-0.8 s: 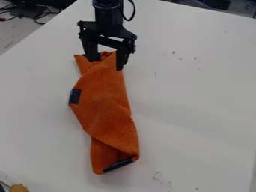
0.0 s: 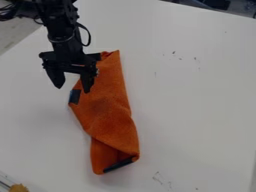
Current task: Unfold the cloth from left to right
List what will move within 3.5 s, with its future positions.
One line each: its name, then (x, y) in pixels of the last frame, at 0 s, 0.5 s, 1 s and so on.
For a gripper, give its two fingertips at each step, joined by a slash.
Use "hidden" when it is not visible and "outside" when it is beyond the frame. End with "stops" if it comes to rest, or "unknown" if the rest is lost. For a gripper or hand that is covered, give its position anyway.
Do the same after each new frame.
orange cloth: (106, 110) (106, 110) (104, 109) (108, 109) (111, 108) (116, 107) (126, 107) (134, 107)
black robot gripper: (59, 88)/(87, 93) (58, 98)/(83, 102) (62, 102)/(79, 103) (79, 87)/(93, 89) (97, 72)/(107, 75) (120, 61)/(128, 65) (152, 69)/(159, 73) (168, 74)/(177, 78)

